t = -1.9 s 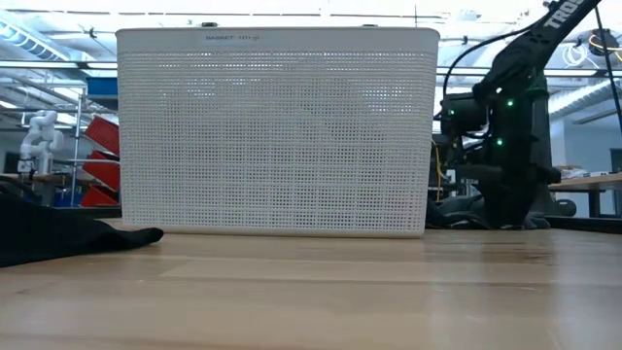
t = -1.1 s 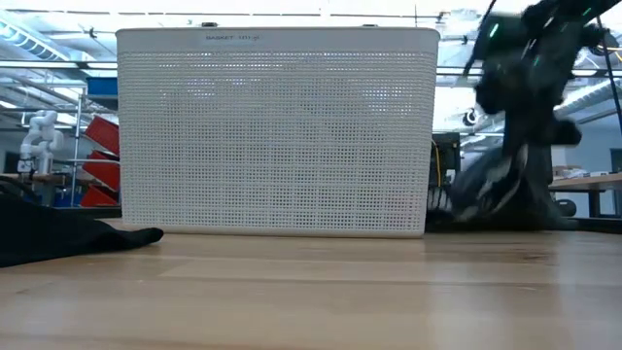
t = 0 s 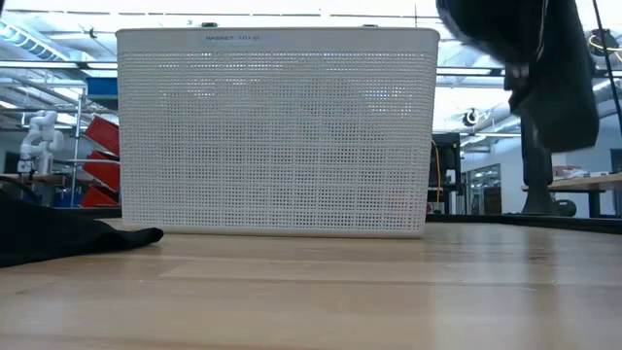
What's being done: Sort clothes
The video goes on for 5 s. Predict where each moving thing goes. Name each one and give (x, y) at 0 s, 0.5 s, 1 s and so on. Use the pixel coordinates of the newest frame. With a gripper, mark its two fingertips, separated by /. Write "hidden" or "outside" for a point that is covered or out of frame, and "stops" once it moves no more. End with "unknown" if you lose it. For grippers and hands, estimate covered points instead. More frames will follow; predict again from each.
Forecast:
dark gray printed T-shirt: (536, 47) (566, 37) (587, 30) (580, 35) (572, 41) (562, 43) (540, 48) (538, 53) (523, 53) (553, 50) (511, 52)

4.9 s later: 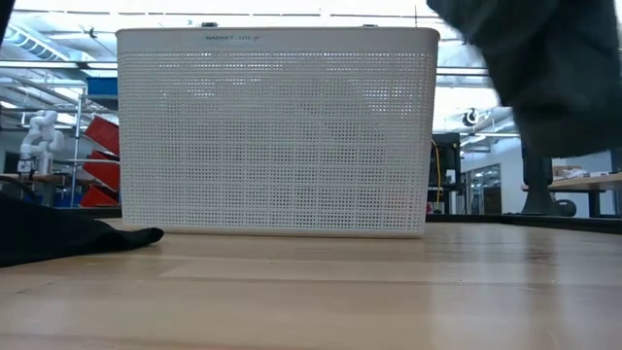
dark gray printed T-shirt: (549, 56) (357, 35) (421, 32) (360, 24) (355, 22) (390, 29) (397, 51) (432, 102) (428, 86) (474, 79) (463, 78)

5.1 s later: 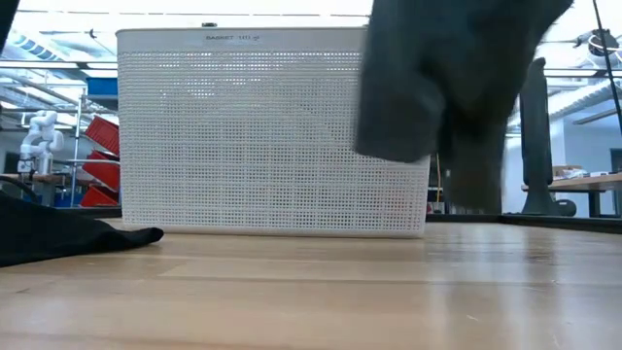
dark gray printed T-shirt: (457, 78) (478, 96) (486, 102) (486, 87) (501, 92) (481, 97) (497, 97) (498, 56) (490, 31) (487, 40) (490, 40)

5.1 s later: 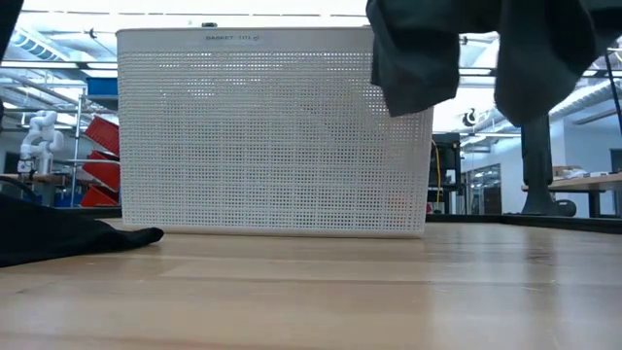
dark gray printed T-shirt: (488, 41) (457, 44) (428, 39) (430, 41) (417, 28) (404, 14) (391, 1) (376, 1) (362, 0) (354, 0) hidden

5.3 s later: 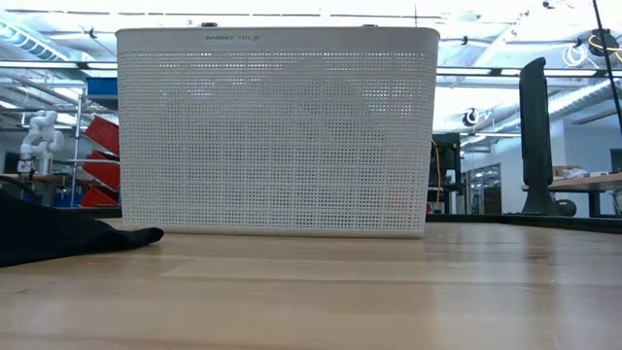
dark gray printed T-shirt: hidden hidden hidden hidden hidden hidden hidden (415, 3) (422, 2) (430, 1) (413, 5)

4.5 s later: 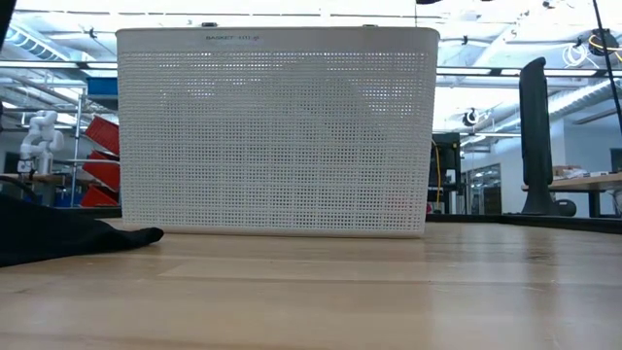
dark gray printed T-shirt: (430, 1) (413, 5) (336, 15) (259, 24) (268, 54) (275, 81) hidden hidden hidden hidden hidden
left gripper: outside outside outside outside outside (282, 81)/(295, 81) (267, 46)/(290, 46) outside outside outside outside

